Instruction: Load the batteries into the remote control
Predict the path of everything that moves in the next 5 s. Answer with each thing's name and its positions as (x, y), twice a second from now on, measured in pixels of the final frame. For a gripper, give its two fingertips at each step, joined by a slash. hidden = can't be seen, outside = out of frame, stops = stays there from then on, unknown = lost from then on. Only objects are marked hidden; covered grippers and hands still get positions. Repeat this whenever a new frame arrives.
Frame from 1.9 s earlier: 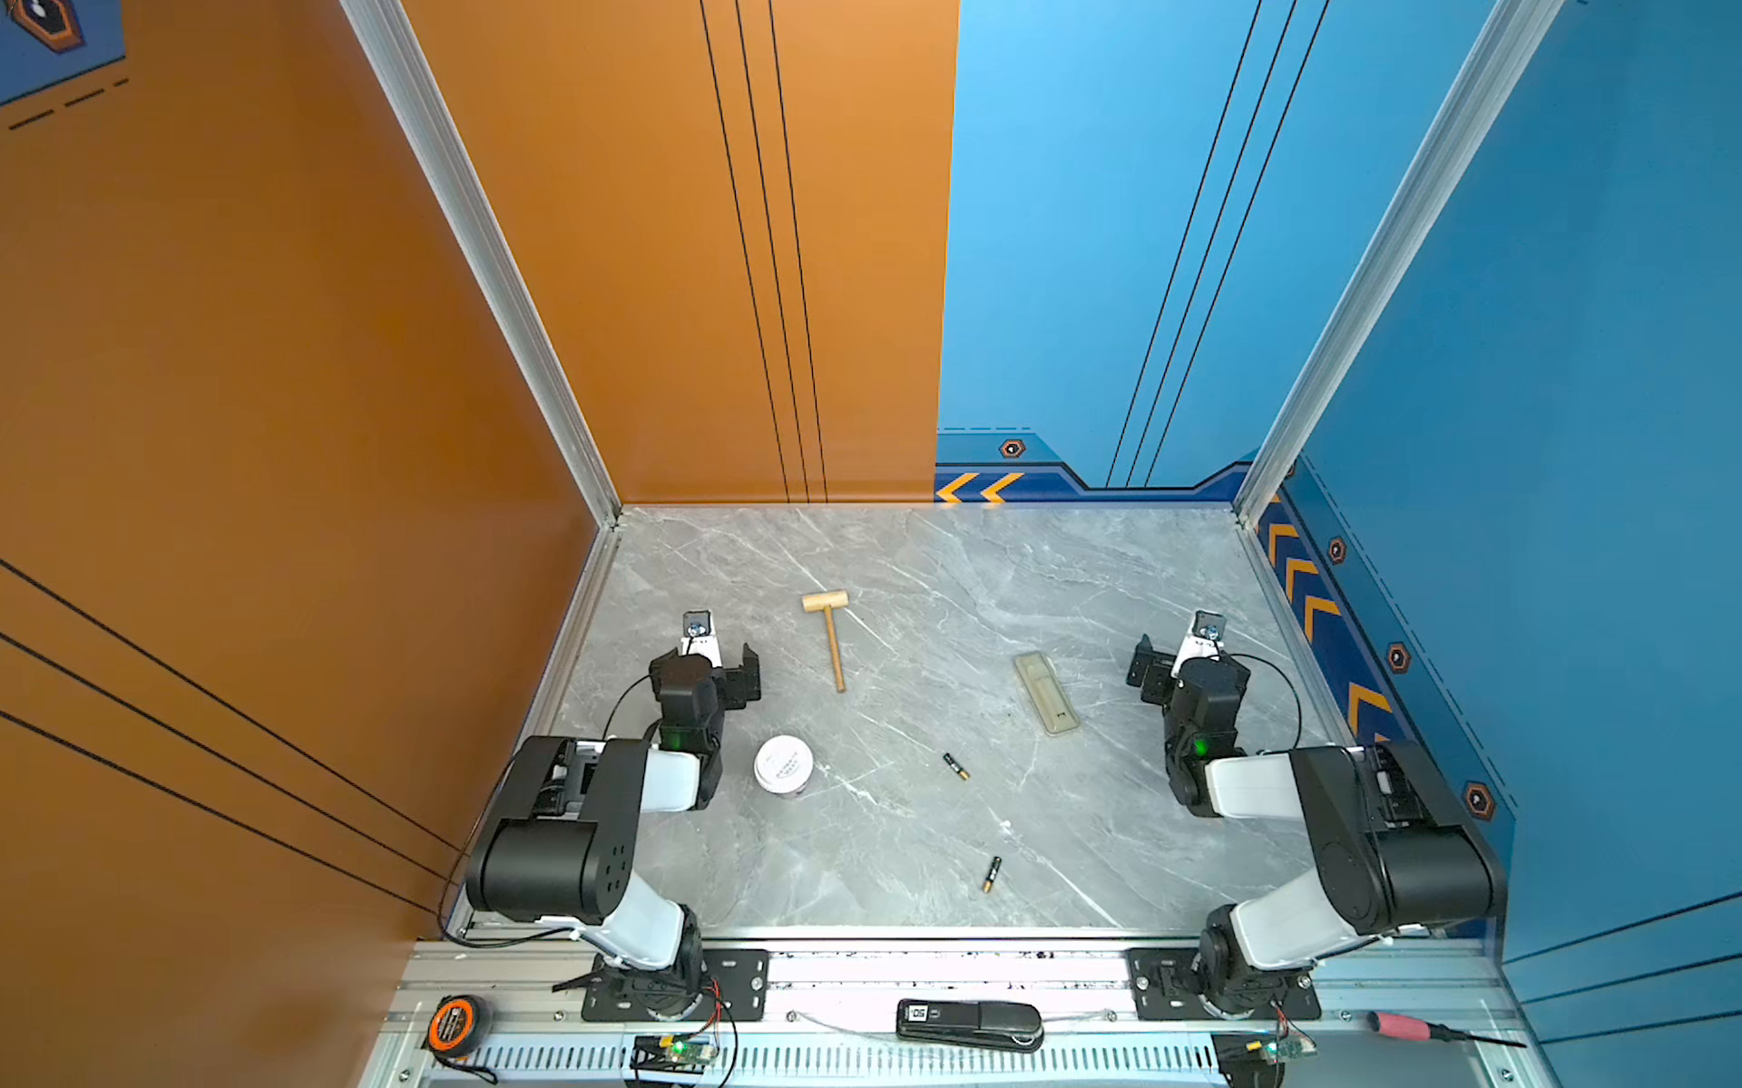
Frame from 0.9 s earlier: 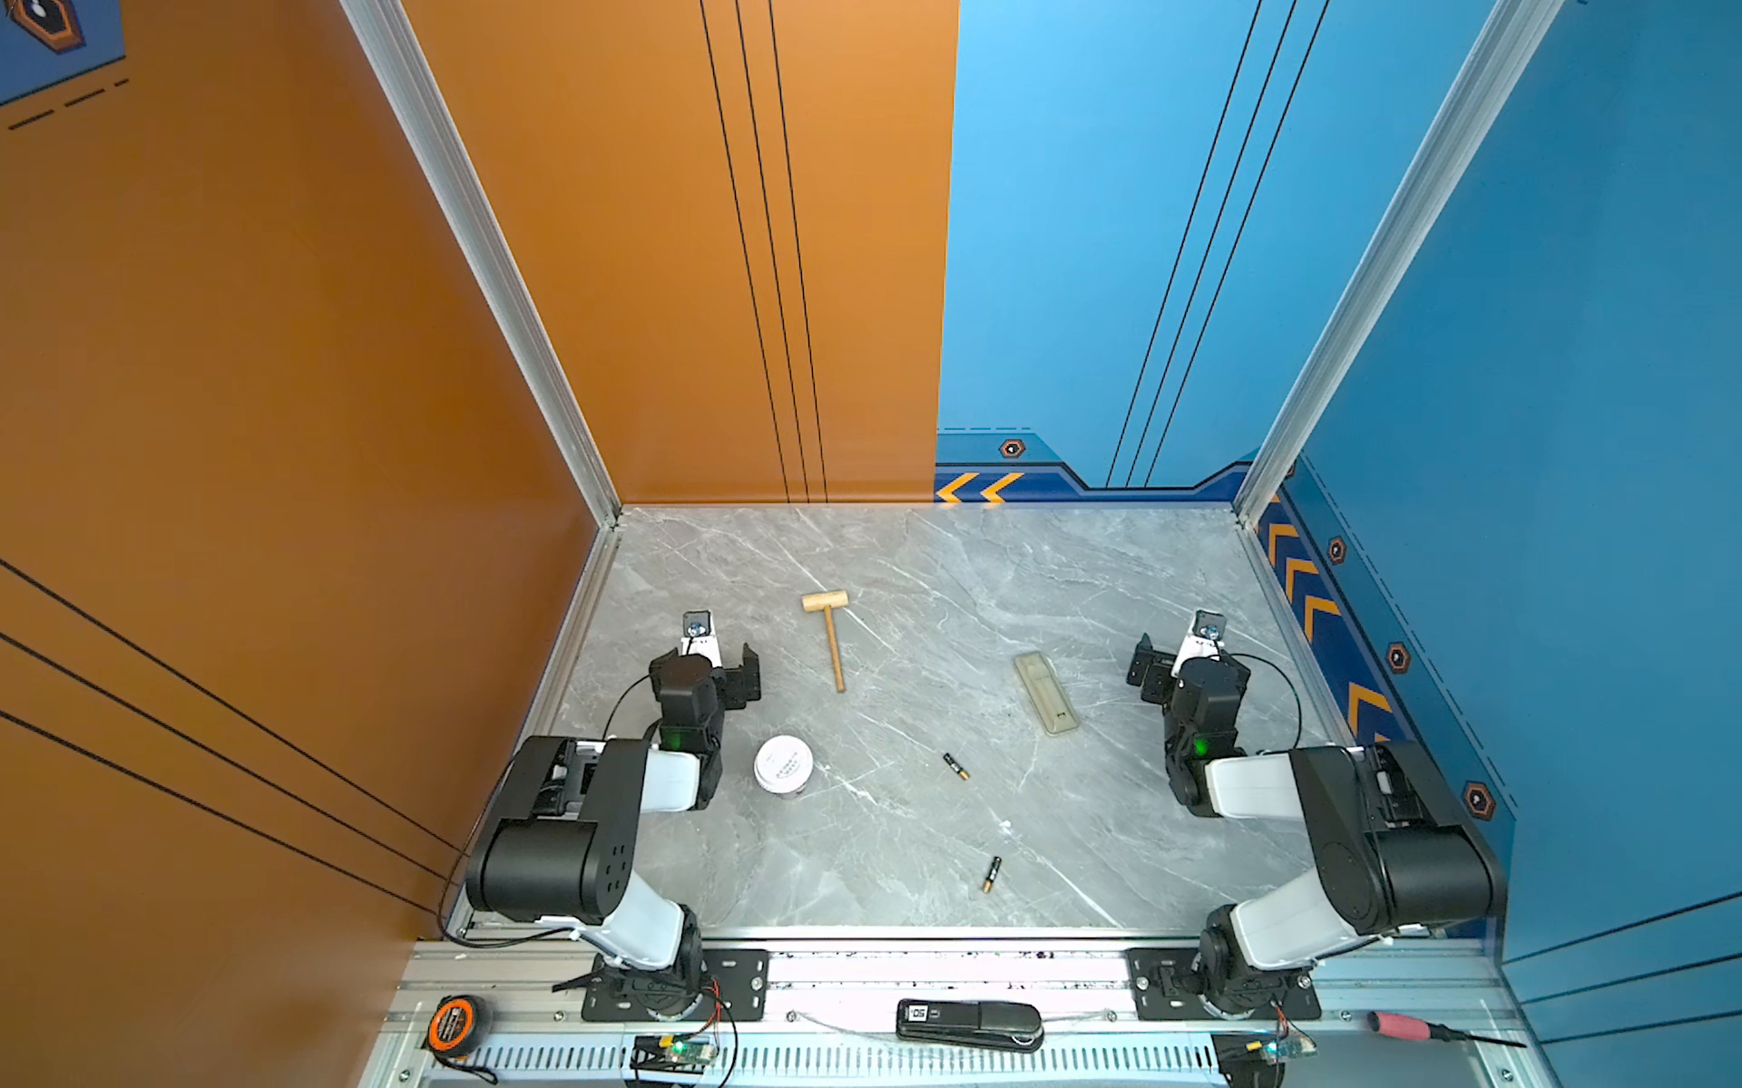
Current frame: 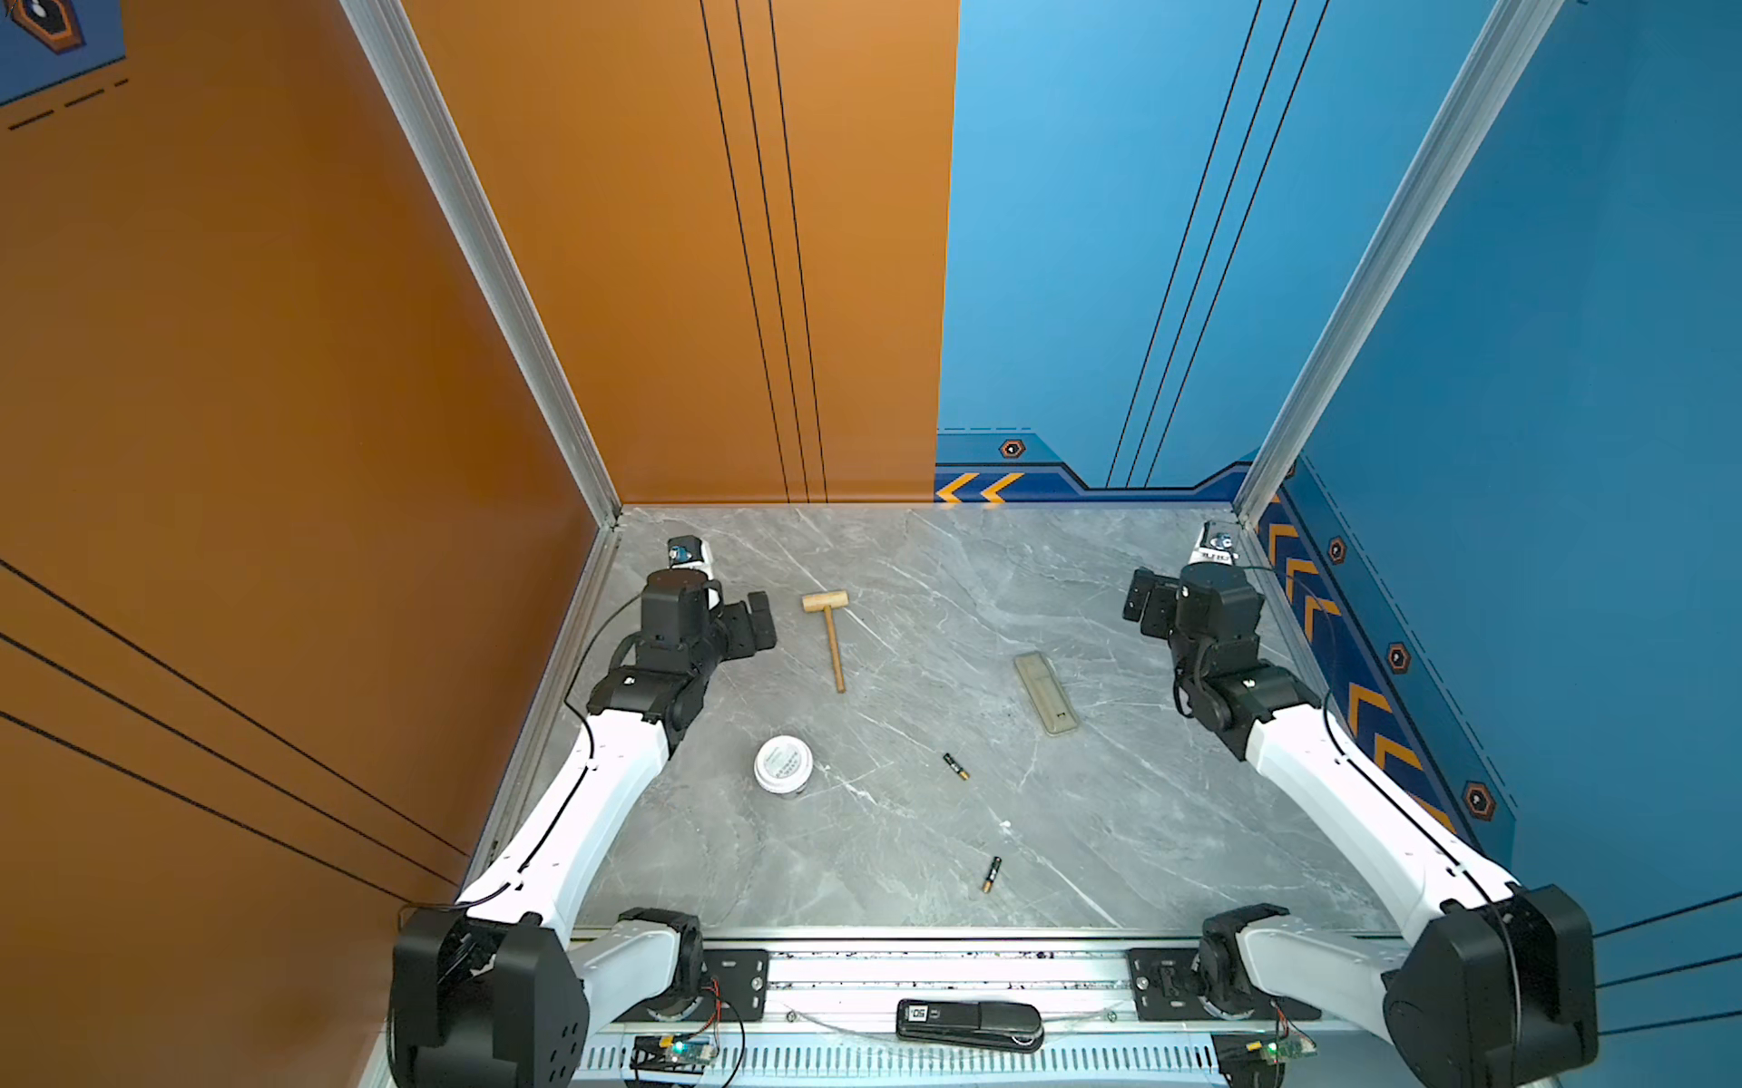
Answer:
beige remote control: (1045, 691) (1045, 691) (1045, 691) (1045, 691) (1014, 667) (962, 628) (925, 632) (915, 636) (893, 646) (900, 669) (903, 677)
beige battery cover: (1053, 707) (1053, 707) hidden hidden hidden hidden (920, 650) (915, 652) (896, 662) (902, 685) (906, 694)
robot's left gripper: (697, 612)/(766, 602) (834, 648)/(897, 643) (867, 673)/(930, 671) (869, 676)/(931, 674) (880, 666)/(941, 662) (894, 638)/(951, 625) (905, 620)/(950, 604) (918, 604)/(930, 600) (899, 612)/(911, 609) (918, 636)/(928, 632) (924, 641)/(932, 637)
robot's right gripper: (1146, 573)/(1223, 588) (1040, 682)/(1106, 673) (1033, 717)/(1089, 708) (1044, 721)/(1078, 714) (1031, 714)/(1052, 708) (955, 666)/(978, 662) (916, 669)/(938, 666) (908, 669)/(930, 666) (903, 689)/(964, 654) (931, 700)/(977, 639) (918, 701)/(958, 633)

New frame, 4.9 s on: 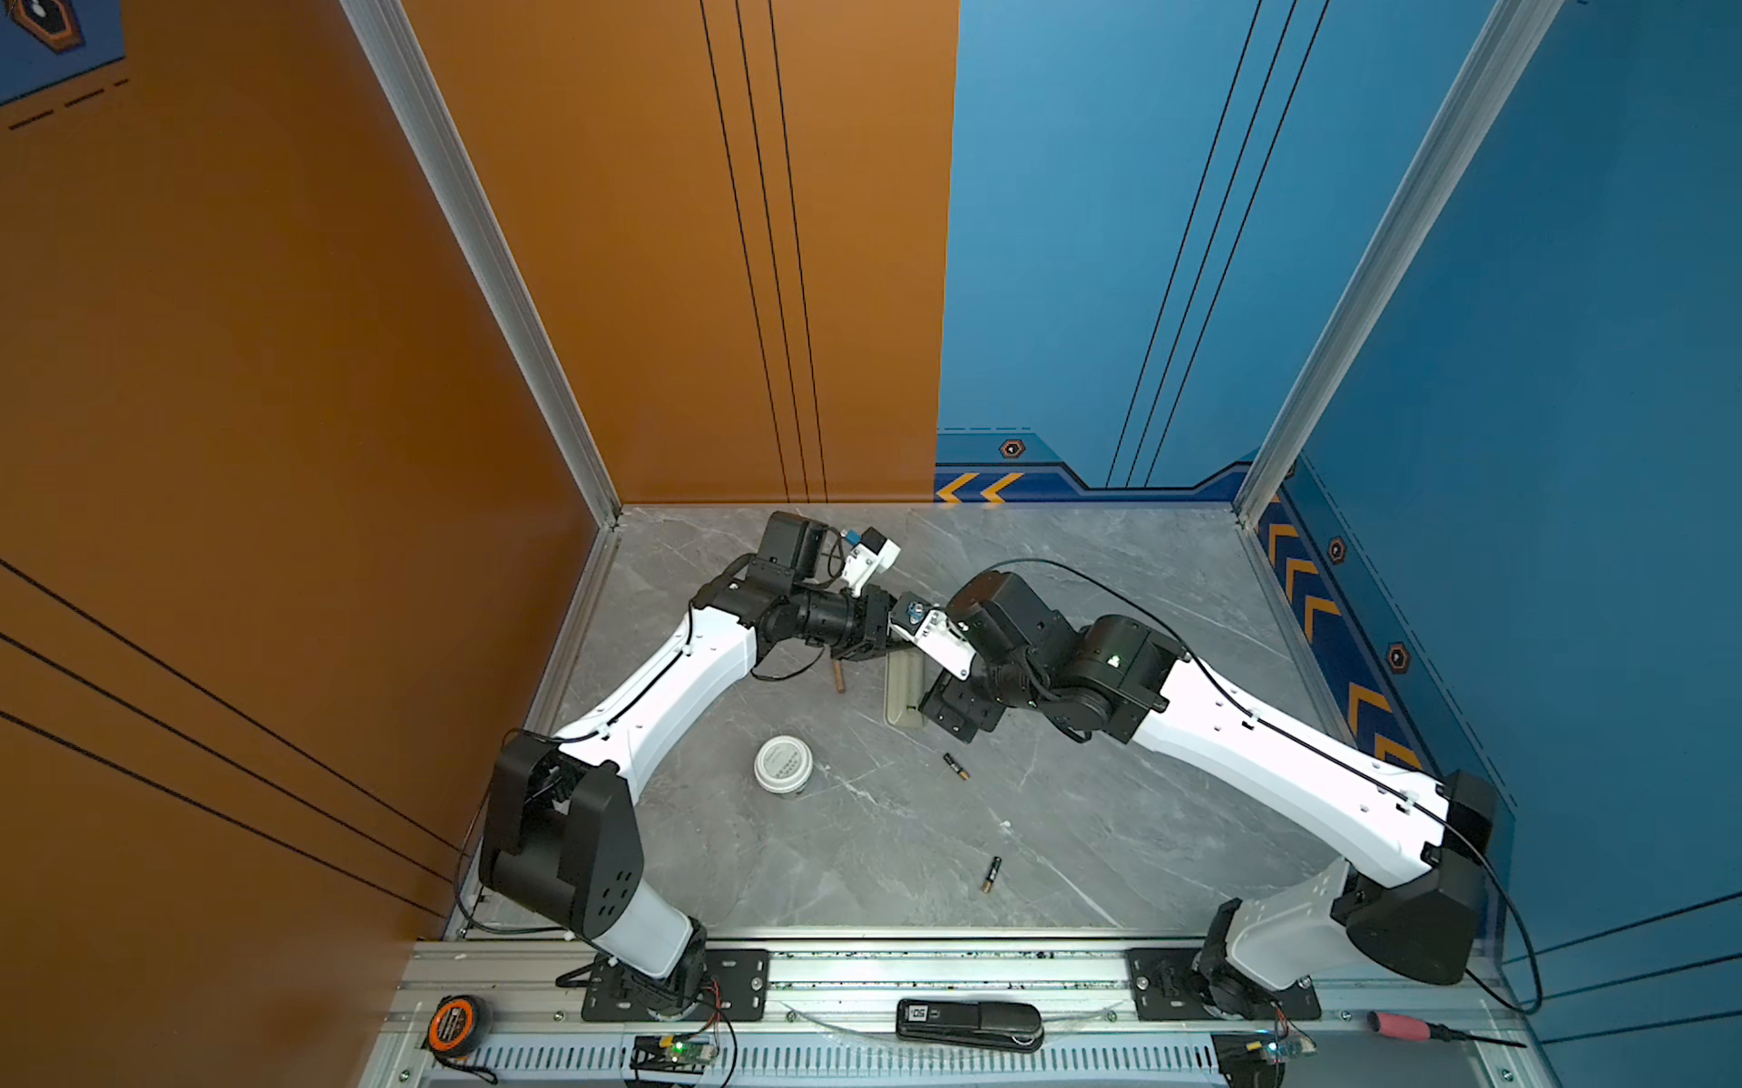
beige remote control: (904, 677) (900, 677) (898, 677) (900, 679) (901, 682) (901, 686) (898, 693) (894, 703) stops
beige battery cover: (906, 694) (902, 694) (901, 694) (901, 695) (901, 698) (901, 703) (898, 709) (894, 719) stops
robot's right gripper: (926, 699)/(966, 632) (909, 710)/(945, 638) (909, 691)/(945, 622) (909, 701)/(945, 626) (908, 707)/(943, 630) (908, 702)/(940, 623) (909, 679)/(948, 602) (902, 711)/(937, 627) (895, 723)/(924, 638) (894, 728)/(921, 642) (895, 737)/(920, 651)

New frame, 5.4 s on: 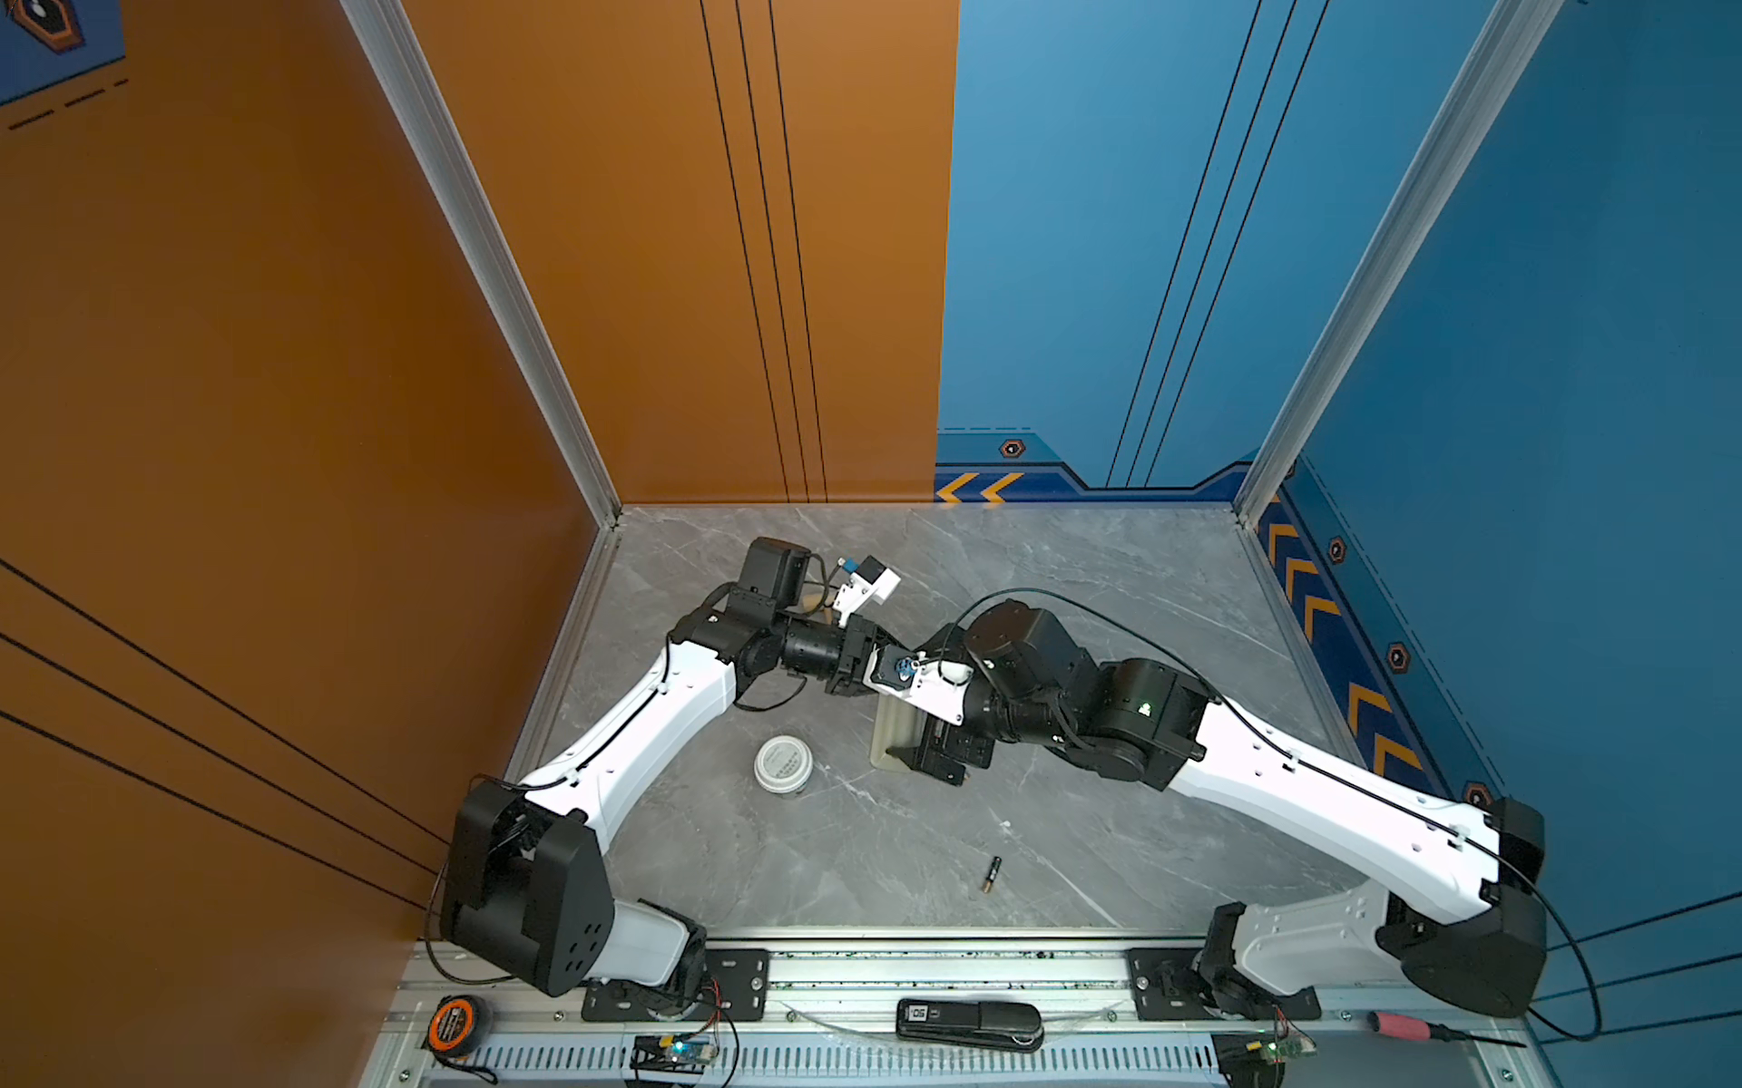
beige remote control: (898, 718) (896, 715) (894, 708) (890, 703) (887, 700) (886, 699) (885, 702) (881, 702) (867, 696) (838, 689) (837, 720)
beige battery cover: (896, 734) (896, 732) (894, 727) (891, 722) (890, 721) (892, 719) hidden hidden (918, 819) stops
robot's left gripper: (925, 679)/(930, 675) (925, 679)/(930, 675) (924, 669)/(930, 666) (917, 662)/(923, 659) (912, 660)/(919, 657) (909, 660)/(916, 656) (907, 664)/(914, 660) (908, 669)/(915, 664) (880, 656)/(887, 650) (850, 651)/(860, 646) (846, 691)/(856, 688)
robot's right gripper: (891, 747)/(915, 660) (893, 745)/(914, 659) (894, 731)/(915, 646) (892, 724)/(913, 639) (889, 721)/(912, 637) (892, 714)/(918, 629) (886, 700)/(916, 616) (897, 687)/(929, 606) (905, 675)/(946, 598) (970, 638)/(1034, 590) (971, 727)/(1020, 692)

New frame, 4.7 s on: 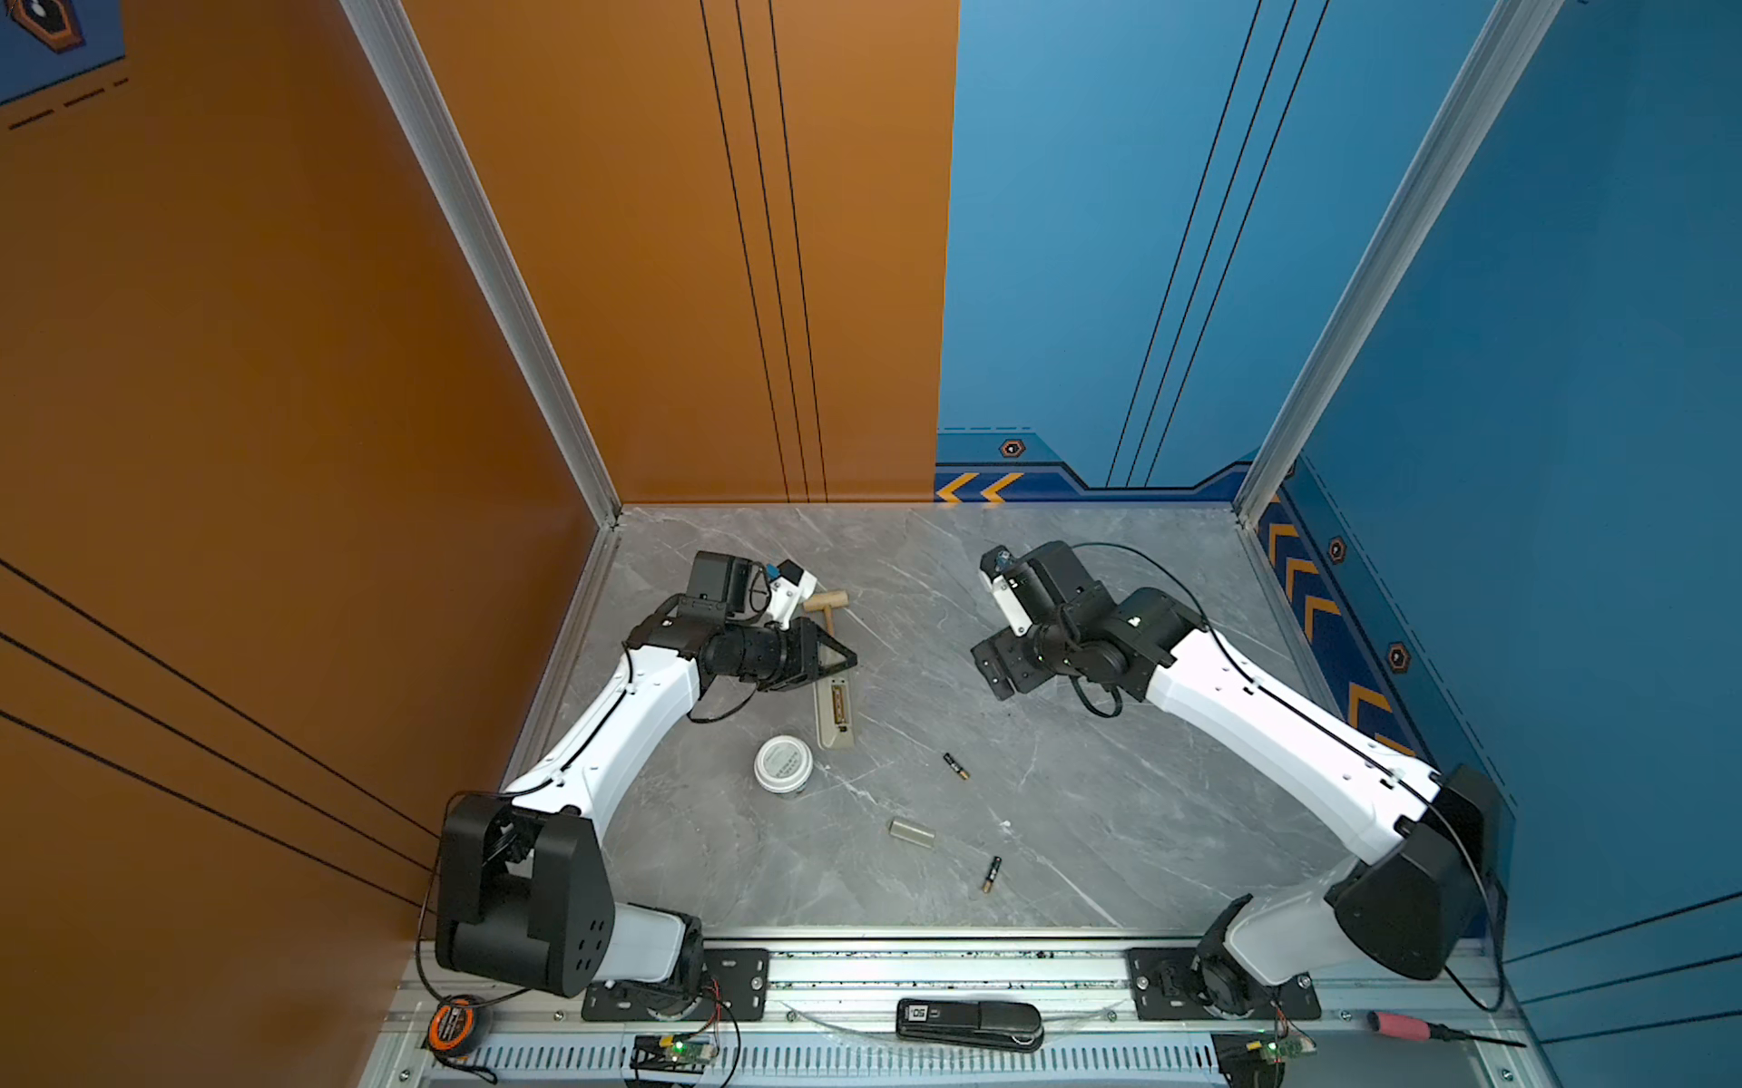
beige remote control: (833, 702) (841, 732) (846, 757) (846, 766) (846, 767) (850, 765) (865, 745) (880, 725) (896, 719) (913, 716) (928, 717)
robot's left gripper: (845, 665)/(855, 661) (852, 693)/(863, 690) (860, 716)/(870, 714) (857, 721)/(868, 720) (857, 720)/(868, 719) (861, 723)/(872, 722) (875, 699)/(885, 699) (891, 678)/(900, 678) (902, 671)/(910, 670) (927, 673)/(933, 672) (943, 675)/(949, 673)
robot's right gripper: (982, 664)/(1042, 627) (973, 740)/(1026, 713) (988, 862)/(1042, 848) (973, 876)/(1010, 867) (985, 889)/(1011, 882) (1000, 887)/(1003, 886) (986, 805)/(989, 804) (920, 739)/(922, 738) (916, 750)/(918, 749) (927, 750)/(929, 749) (941, 749)/(943, 749)

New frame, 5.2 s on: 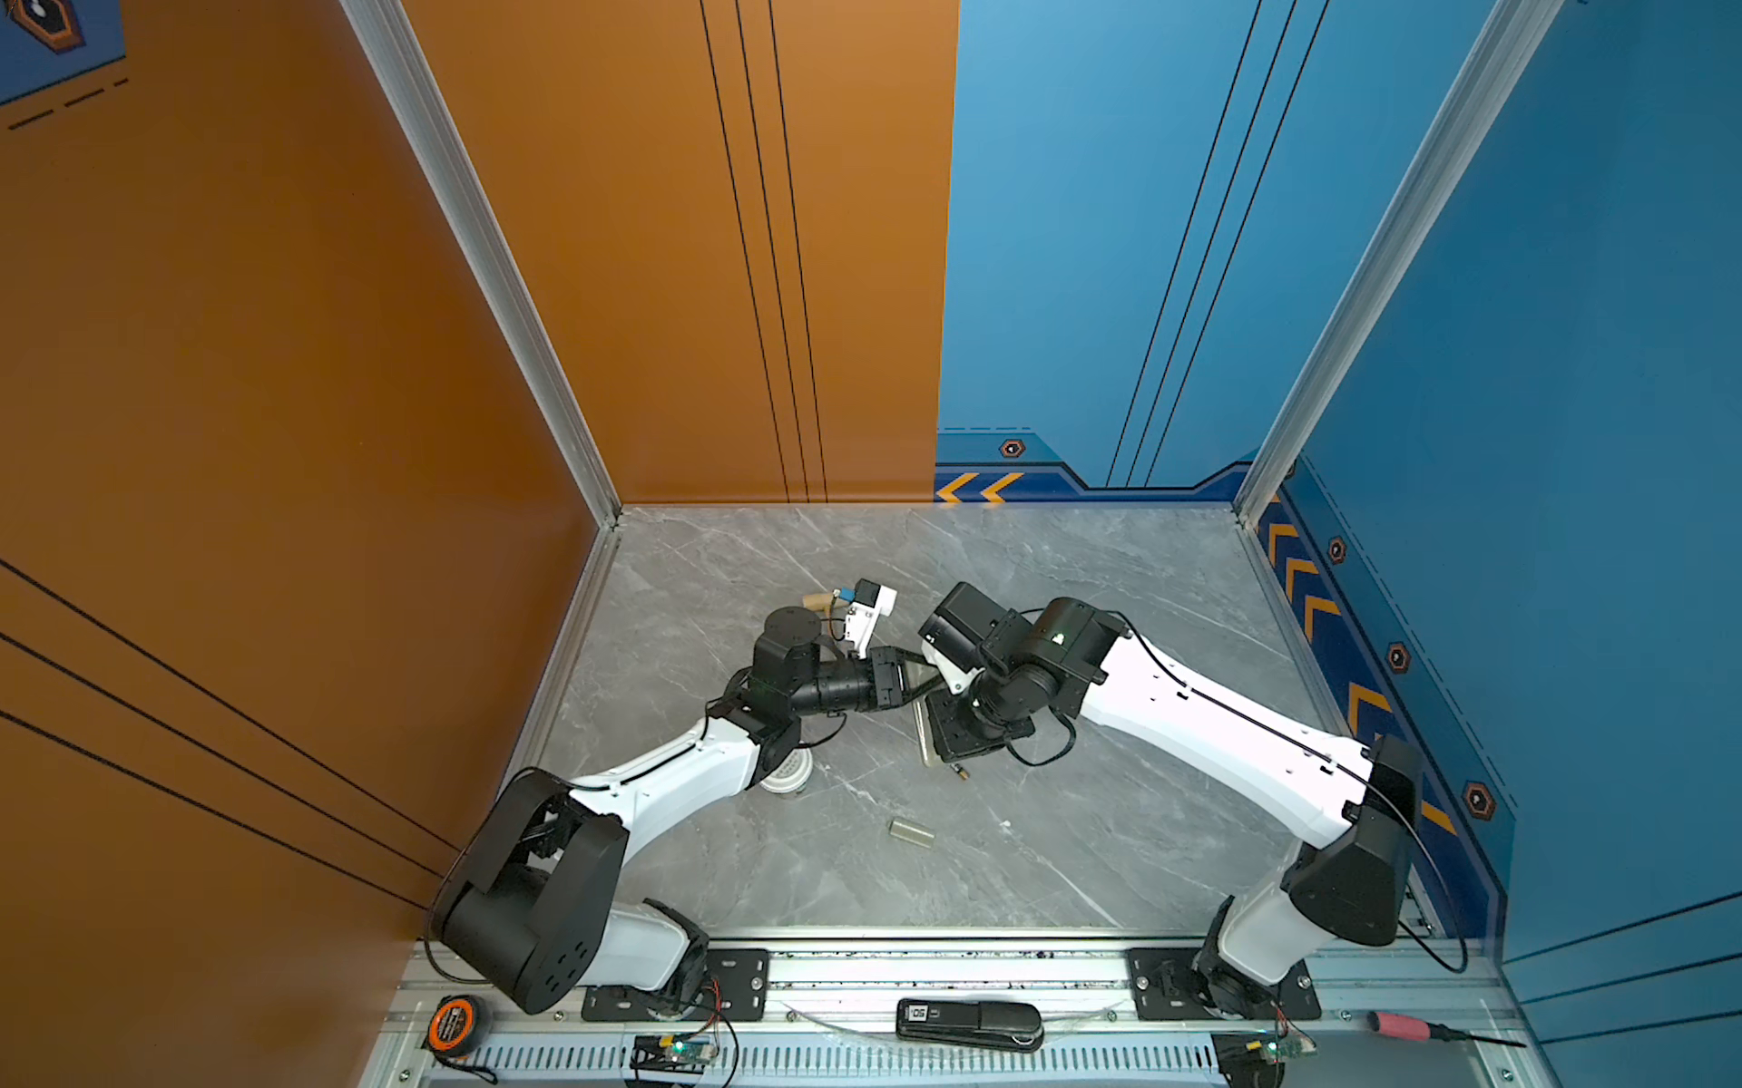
robot's right gripper: (944, 746)/(946, 745) (951, 745)/(953, 745) (948, 746)/(960, 743) (948, 745)/(962, 742) (951, 740)/(967, 737) (953, 741)/(970, 737) (952, 741)/(971, 737) (957, 718)/(978, 711) (983, 734)/(998, 710) (973, 760)/(979, 741) (972, 754)/(976, 738)

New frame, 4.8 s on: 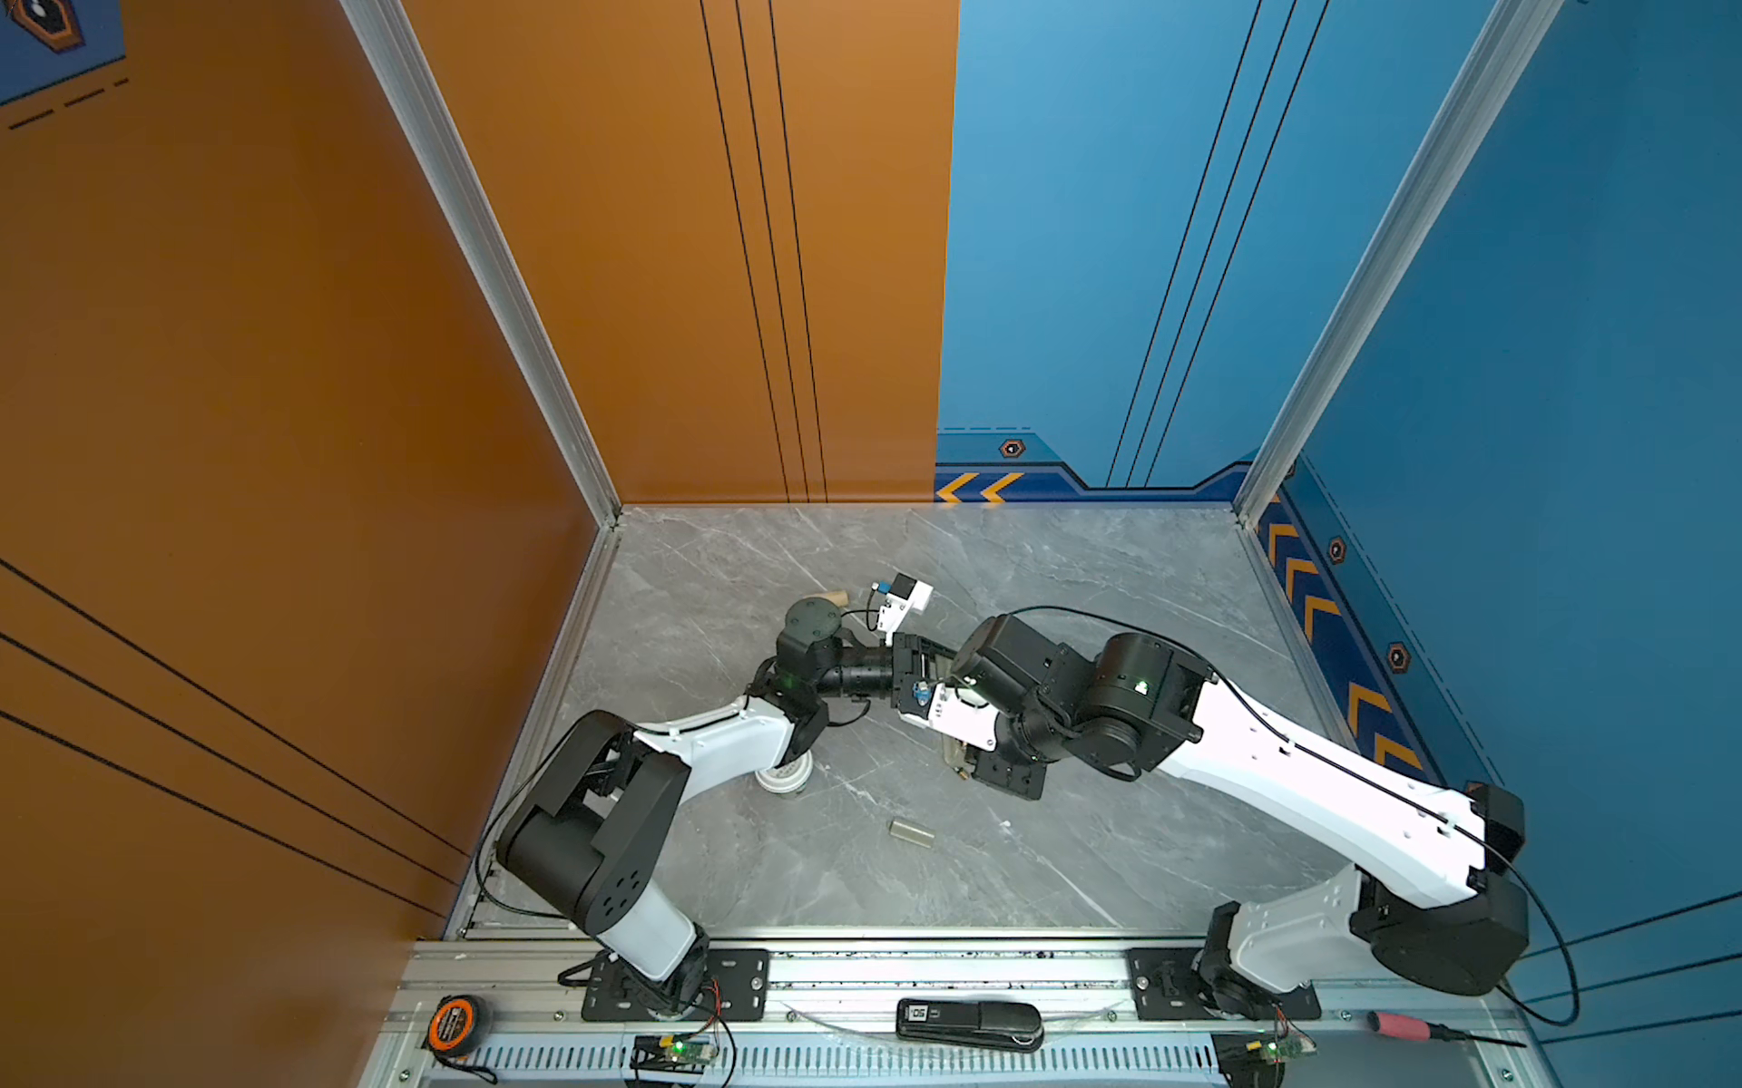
beige remote control: (961, 718) (961, 718) (961, 718) (961, 718) (961, 718) (961, 718) (959, 717) (945, 714) (910, 728) (875, 742) (866, 745)
robot's left gripper: (979, 674)/(982, 670) (979, 674)/(982, 670) (979, 674)/(982, 670) (981, 676)/(983, 672) (979, 676)/(982, 671) (978, 675)/(981, 670) (977, 674)/(980, 670) (963, 668)/(966, 665) (898, 682)/(904, 679) (874, 698)/(881, 694) (872, 700)/(878, 695)
robot's right gripper: (972, 756)/(976, 739) (974, 750)/(978, 735) (968, 746)/(971, 733) (968, 742)/(970, 733) (967, 736)/(969, 730) (964, 734)/(965, 730) (962, 723)/(962, 721) (945, 708)/(957, 682) (1013, 715)/(1045, 695) (946, 758)/(972, 739) (945, 765)/(959, 752)

